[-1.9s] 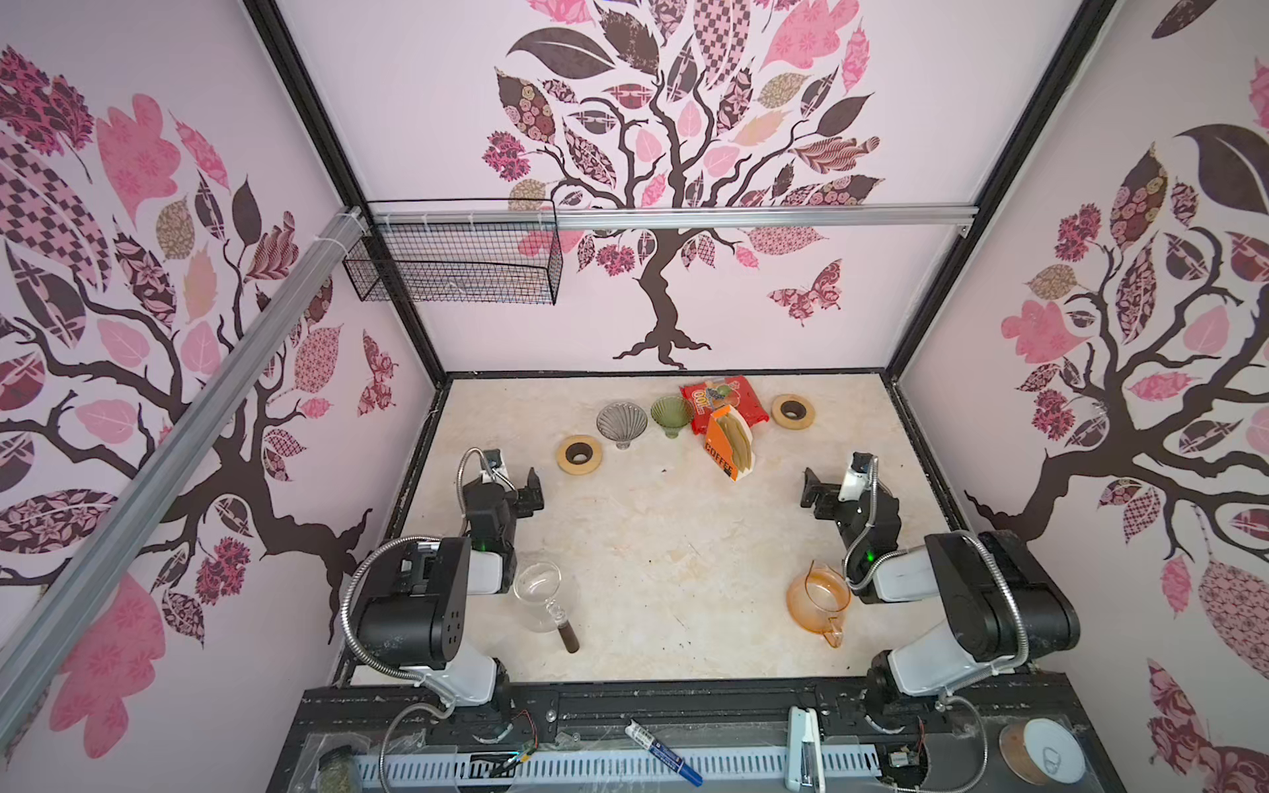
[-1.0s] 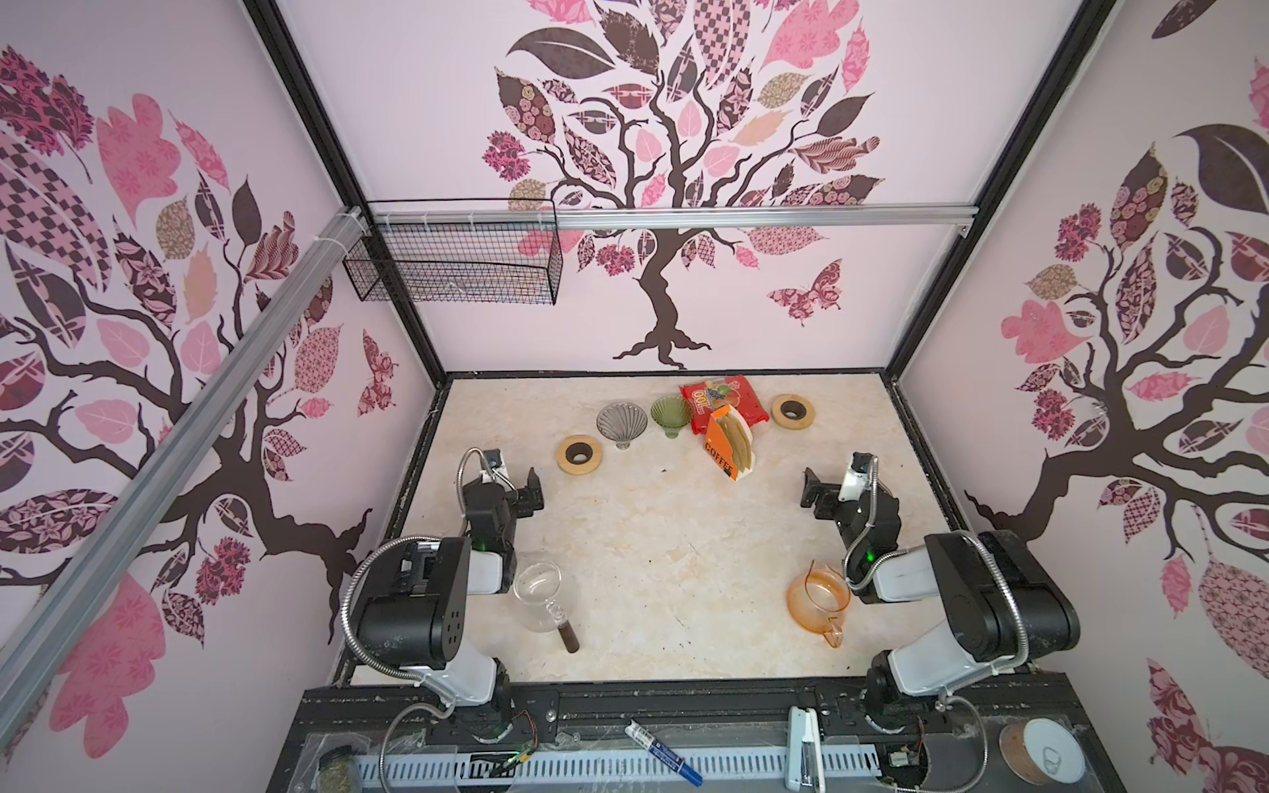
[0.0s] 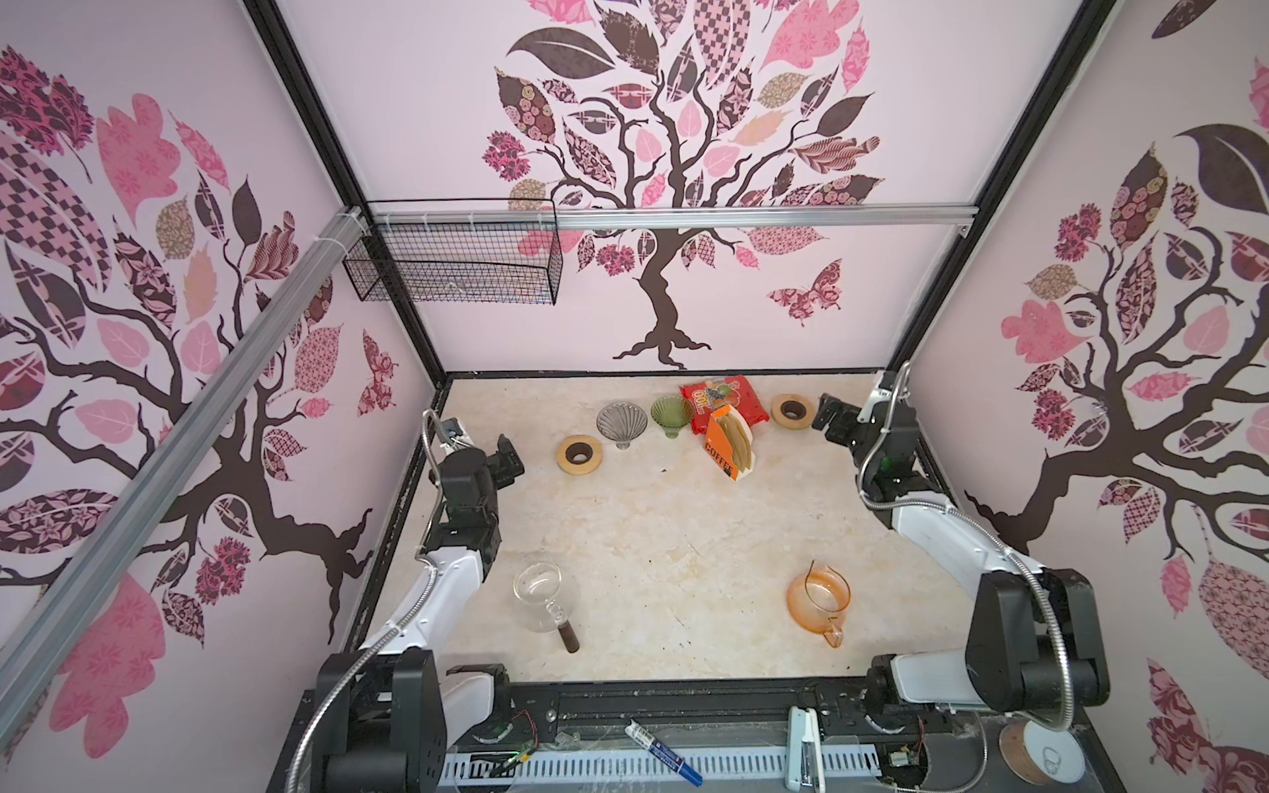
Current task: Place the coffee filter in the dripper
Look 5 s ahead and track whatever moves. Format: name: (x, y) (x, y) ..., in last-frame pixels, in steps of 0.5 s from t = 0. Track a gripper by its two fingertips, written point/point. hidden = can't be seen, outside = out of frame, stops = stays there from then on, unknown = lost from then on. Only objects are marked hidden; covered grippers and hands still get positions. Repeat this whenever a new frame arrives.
clear glass carafe with brown handle: (541, 599) (541, 599) (541, 599) (541, 599) (541, 599) (544, 597) (550, 596) (567, 587) (587, 576) (627, 551) (630, 546)
left gripper: (470, 442)/(504, 436) (488, 454)/(514, 474) (504, 510)/(527, 539) (517, 539)/(539, 571) (527, 533)/(549, 563) (530, 537)/(552, 566) (534, 538)/(558, 566) (552, 529)/(576, 556) (577, 522)/(601, 548) (620, 497)/(642, 523) (617, 493)/(637, 520)
right gripper: (821, 395)/(847, 400) (833, 379)/(859, 371) (752, 393)/(775, 373) (748, 494)/(767, 470) (746, 498)/(763, 474) (741, 498)/(760, 473) (736, 498)/(755, 472) (736, 499)/(755, 473) (737, 498)/(755, 472) stops

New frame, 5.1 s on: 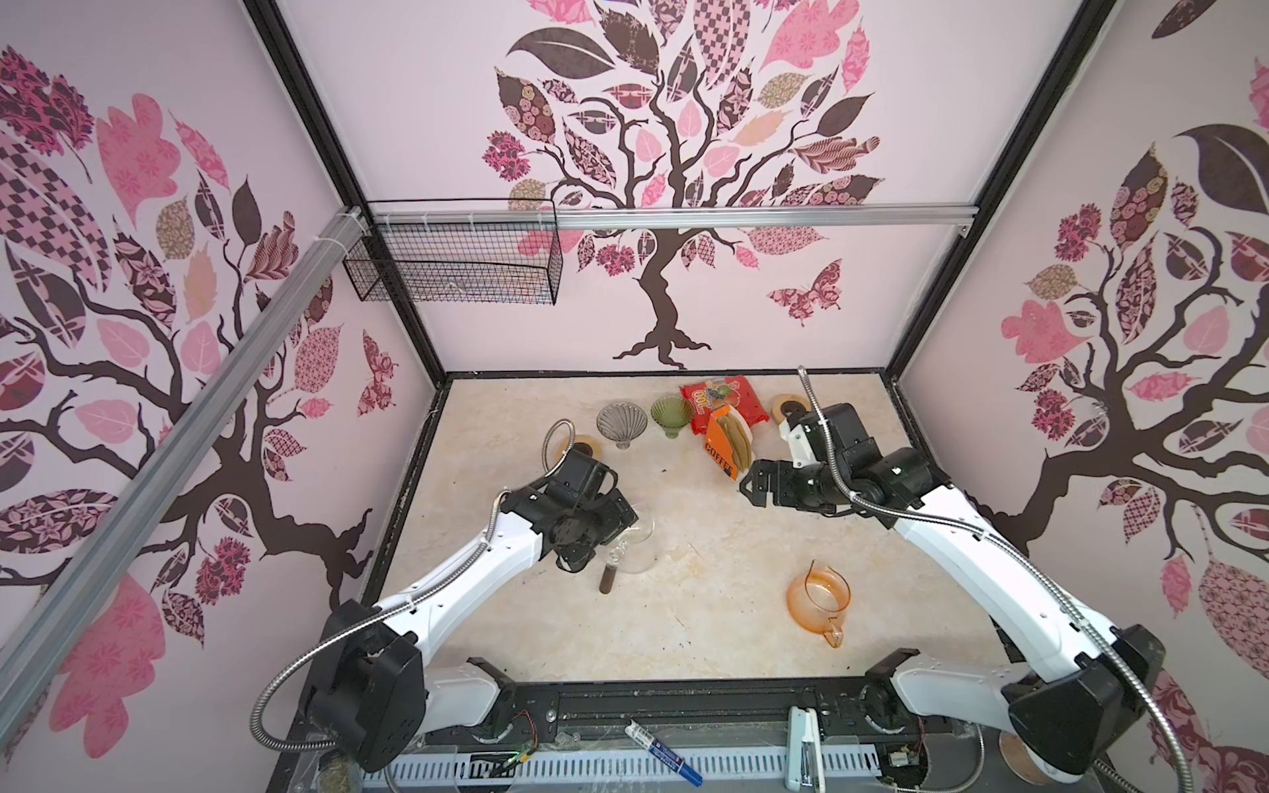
wooden ring dripper holder: (579, 454) (579, 454) (579, 454) (579, 454) (579, 454) (579, 454) (579, 454) (579, 454) (572, 453) (557, 448) (533, 440)
left gripper: (617, 492)/(637, 519) (543, 458)/(565, 482) (543, 428)/(563, 448) (551, 438)/(566, 459) (560, 448)/(568, 470) (562, 451)/(568, 472) (564, 453)/(566, 471) (567, 456)/(565, 468) (559, 453)/(557, 464) (542, 449)/(540, 458) (517, 442)/(515, 452)

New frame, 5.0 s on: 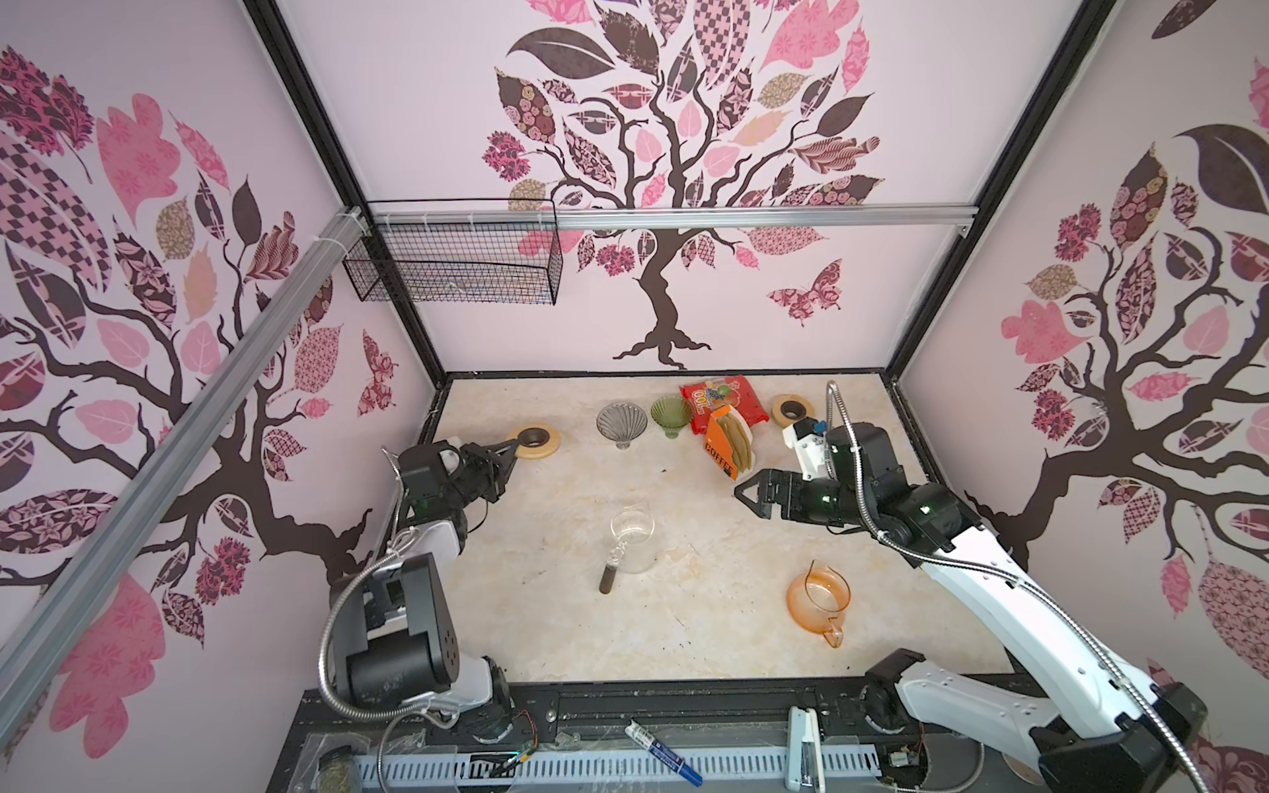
wooden ring dripper holder: (533, 440) (568, 465) (602, 490) (637, 515) stops
left gripper: (517, 442)/(515, 452) (551, 463)/(547, 474) (585, 484)/(579, 496) (619, 506)/(611, 517) (619, 507)/(611, 518) (619, 509)/(611, 519) (617, 510)/(609, 520) (615, 511)/(607, 521) (613, 511)/(605, 521) stops

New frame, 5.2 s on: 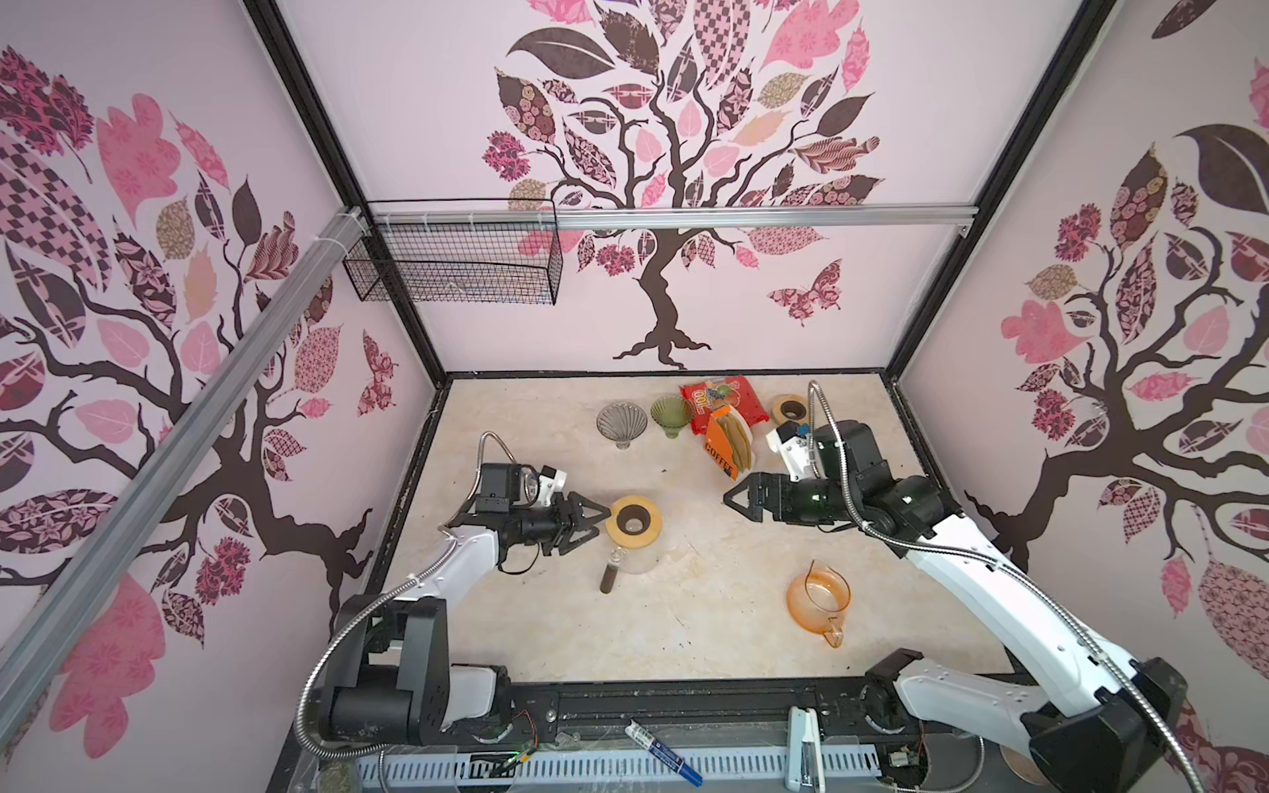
left gripper: (611, 511)/(599, 531) (574, 454)/(586, 472) (547, 410)/(574, 426) (540, 390)/(566, 408) (590, 390)/(607, 413) (603, 398)/(618, 418) (605, 401)/(618, 419) stops
right gripper: (722, 496)/(749, 474) (736, 483)/(761, 462) (746, 473)/(769, 454) (746, 472)/(769, 454) (750, 476)/(772, 457) (754, 483)/(777, 463) stops

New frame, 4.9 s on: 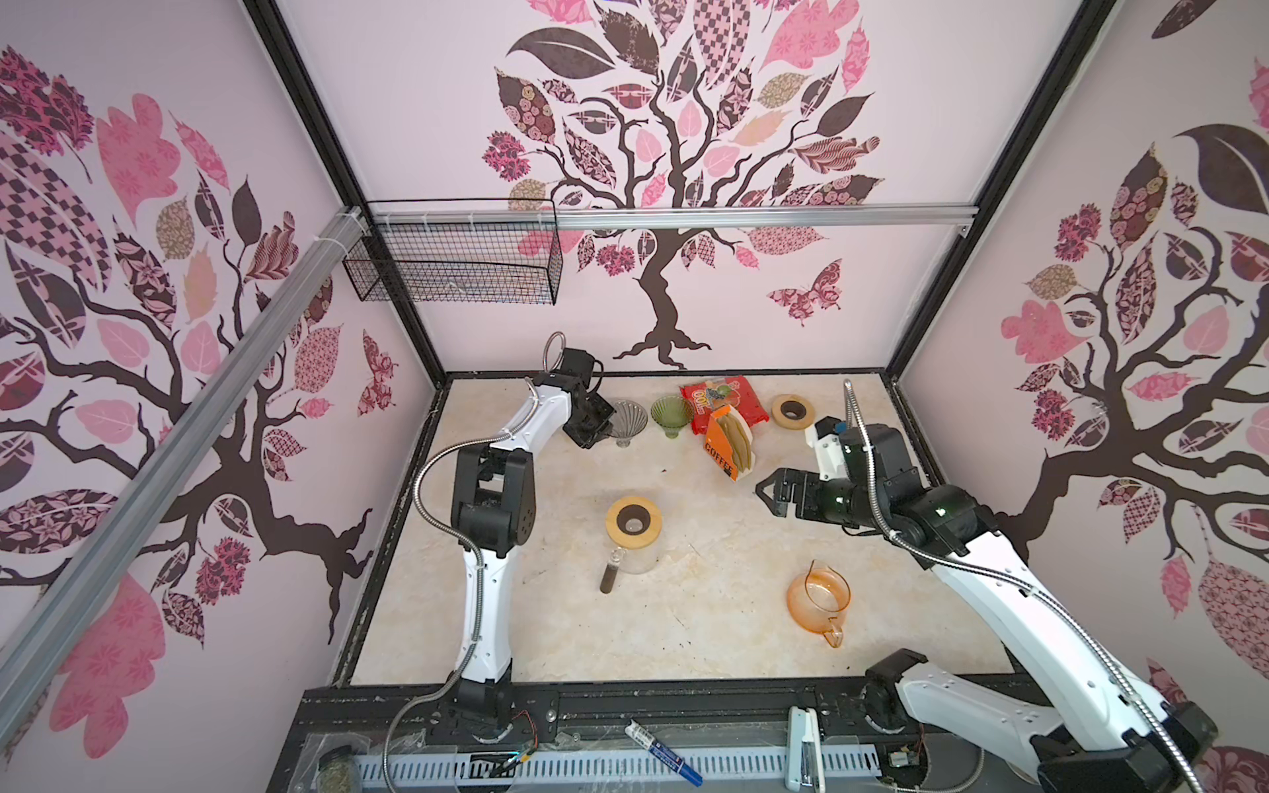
grey ribbed glass dripper: (623, 418) (606, 426) (592, 426) (586, 421) (610, 440) (633, 472) (634, 495) (634, 505) stops
left gripper: (611, 406)/(611, 416) (590, 416)/(594, 430) (571, 420)/(578, 437) (561, 423)/(570, 437) (583, 444)/(591, 456) (606, 471)/(612, 483) (608, 490)/(613, 502) (609, 497)/(613, 509) stops
right gripper: (755, 490)/(779, 470) (755, 488)/(779, 469) (754, 485)/(778, 465) (742, 461)/(763, 441) (725, 444)/(745, 422) (704, 447)/(725, 424) (684, 466)/(705, 442) (671, 481)/(689, 457) (659, 495)/(672, 471) (656, 499)/(667, 477) (656, 500)/(665, 480)

